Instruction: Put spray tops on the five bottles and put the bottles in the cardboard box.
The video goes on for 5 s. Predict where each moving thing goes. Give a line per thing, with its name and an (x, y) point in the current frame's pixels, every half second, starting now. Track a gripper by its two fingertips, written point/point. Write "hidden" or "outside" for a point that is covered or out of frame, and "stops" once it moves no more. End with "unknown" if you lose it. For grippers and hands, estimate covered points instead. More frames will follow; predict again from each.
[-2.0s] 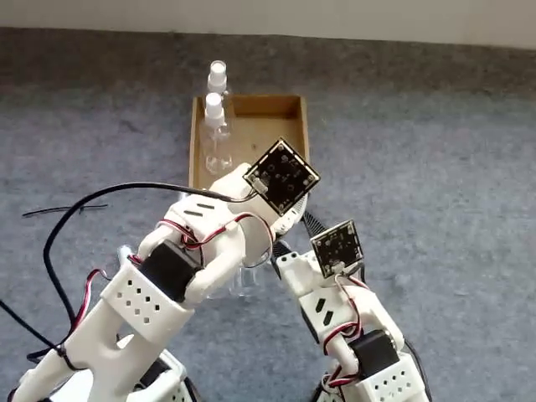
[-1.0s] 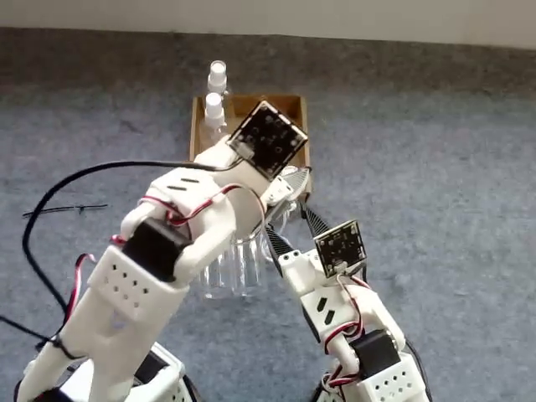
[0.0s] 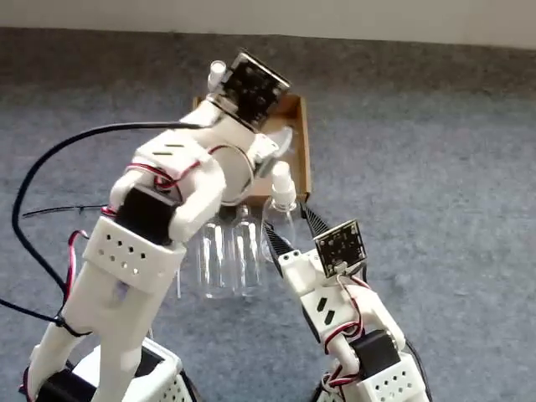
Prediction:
clear bottle with white spray top: (279, 214) (279, 217) (281, 216) (281, 215) (280, 200) (252, 166) (212, 150) (213, 154) (212, 154) (209, 147) (215, 149)
left gripper: (250, 120)/(290, 127) (259, 151)/(294, 159) (276, 165)/(309, 183) (281, 152)/(317, 169) (189, 147)/(232, 155) (124, 184)/(163, 186) (102, 197)/(140, 197) stops
right gripper: (264, 221)/(301, 203) (264, 225)/(299, 206) (265, 225)/(302, 205) (265, 224)/(302, 204) (262, 207)/(302, 188) (236, 180)/(275, 159) (199, 168)/(233, 149) (198, 166)/(231, 144) (196, 162)/(228, 139) (192, 156)/(224, 134) (198, 156)/(230, 136)

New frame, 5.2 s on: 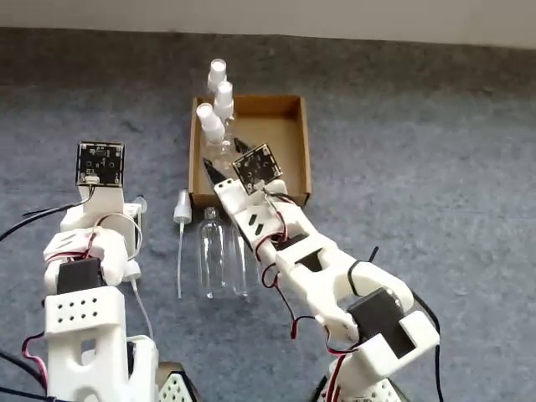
clear bottle with white spray top: (219, 152) (217, 150) (215, 149) (215, 149) (215, 152) (216, 155) (216, 158) (217, 162) (217, 166) stops
clear bottle with white spray top: (223, 125) (223, 127) (224, 129) (225, 130) (225, 130) (225, 131) (226, 132) (226, 135) stops
right gripper: (203, 158)/(234, 138) (201, 157)/(233, 138) (199, 156)/(231, 137) (198, 156)/(230, 137) (199, 159)/(230, 139) (200, 161)/(231, 142) (200, 165)/(231, 145) (199, 170)/(230, 149) (199, 174)/(231, 151) (201, 178)/(239, 152) (215, 195)/(254, 173)

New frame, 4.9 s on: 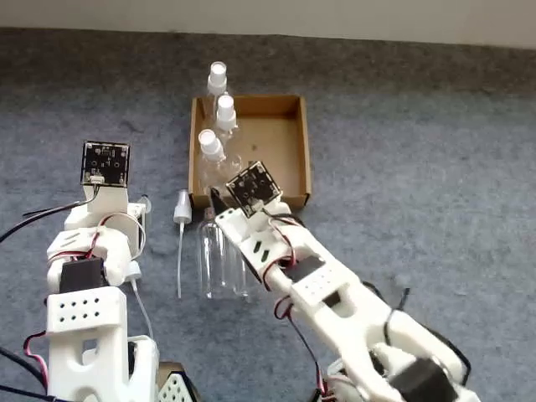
clear plastic bottle: (247, 252) (247, 252) (250, 255) (297, 257) (368, 256) (403, 246) (402, 239) (398, 237) (394, 234) (369, 183) (334, 123)
clear plastic bottle: (214, 253) (214, 253) (217, 253) (227, 252) (241, 252) (248, 251) stops
left gripper: (107, 197)/(146, 197) (107, 197)/(146, 197) (107, 197)/(146, 197) (107, 197)/(146, 197) (108, 197)/(146, 197) (108, 198)/(147, 198) (108, 198)/(147, 198) (108, 198)/(147, 198) (108, 199)/(147, 199) (115, 195)/(155, 199) (122, 188)/(165, 197)
right gripper: (209, 188)/(249, 163) (240, 226)/(276, 211) (236, 254)/(268, 242) (282, 257)/(313, 249) (350, 252)/(382, 251) (383, 240)/(417, 241) (384, 231)/(417, 232) (381, 227)/(414, 228) (378, 224)/(410, 224) (346, 173)/(388, 170) (305, 113)/(358, 106)

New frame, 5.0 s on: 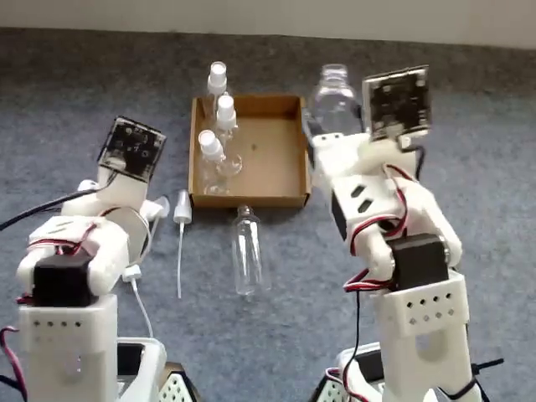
clear plastic bottle: (334, 123) (284, 125) (254, 144) (252, 166) (250, 174) (237, 178) (217, 182) (210, 192) (250, 188) (291, 183) (321, 189)
left gripper: (122, 188)/(165, 197) (152, 197)/(208, 224) (177, 185)/(234, 224) (182, 174)/(238, 211) (186, 188)/(242, 226) (194, 206)/(247, 251) (196, 217)/(245, 267) (185, 199)/(234, 249) (167, 197)/(225, 234) (148, 195)/(215, 219) (127, 199)/(196, 212)
right gripper: (305, 113)/(358, 106) (256, 111)/(311, 100) (226, 131)/(275, 108) (225, 154)/(272, 128) (224, 163)/(270, 139) (209, 168)/(254, 142) (188, 174)/(232, 144) (185, 183)/(224, 156) (227, 178)/(267, 157) (268, 172)/(311, 159) (299, 177)/(343, 169)

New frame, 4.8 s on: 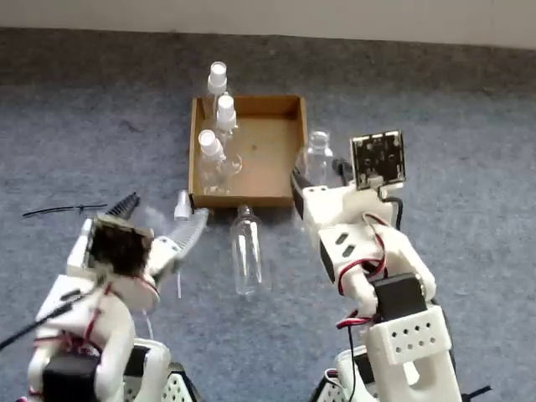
clear plastic bottle: (315, 181) (331, 201) (346, 221) (362, 241) (354, 257) (354, 257) (355, 256) (357, 248) (341, 225) (267, 223) (262, 230)
white spray top with tube: (137, 289) (137, 289) (137, 289) (137, 289) (137, 289) (135, 289) (122, 277) (85, 211) (95, 179) (154, 150) (217, 121)
left gripper: (137, 194)/(209, 210) (112, 207)/(178, 215) (87, 219)/(147, 220) (62, 232)/(116, 224) (85, 254)/(135, 252) (112, 263)/(152, 265) (112, 252)/(138, 255) (76, 187)/(103, 185) (83, 138)/(114, 135) (130, 110)/(172, 114) (197, 84)/(237, 89)
right gripper: (293, 168)/(338, 160) (309, 189)/(351, 183) (324, 210)/(365, 206) (340, 231)/(379, 229) (331, 247)/(370, 243) (331, 247)/(370, 243) (331, 246)/(371, 241) (333, 238)/(373, 234) (317, 215)/(357, 209) (245, 216)/(283, 197) (237, 226)/(277, 203)

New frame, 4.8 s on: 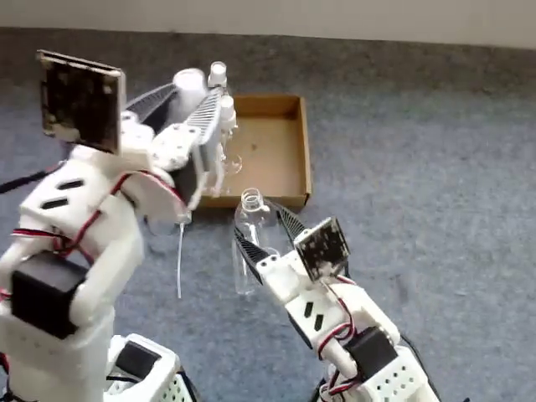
clear plastic bottle: (259, 231) (267, 228) (270, 227) (270, 227) (270, 227) (276, 226) (280, 225) stops
white spray top with tube: (201, 120) (240, 122) (253, 123) (256, 128) (267, 159) (271, 194) (272, 204) (277, 199) (281, 195) stops
left gripper: (179, 84)/(219, 88) (225, 84)/(263, 92) (239, 84)/(278, 93) (241, 90)/(278, 100) (255, 124)/(290, 136) (262, 162)/(294, 173) (260, 169)/(291, 178) (257, 159)/(287, 168) (254, 150)/(284, 159) (245, 127)/(280, 141) (255, 145)/(288, 157)
right gripper: (234, 227)/(273, 203) (242, 223)/(282, 202) (245, 222)/(286, 201) (245, 222)/(286, 201) (245, 222)/(287, 202) (252, 222)/(294, 201) (256, 220)/(299, 200) stops

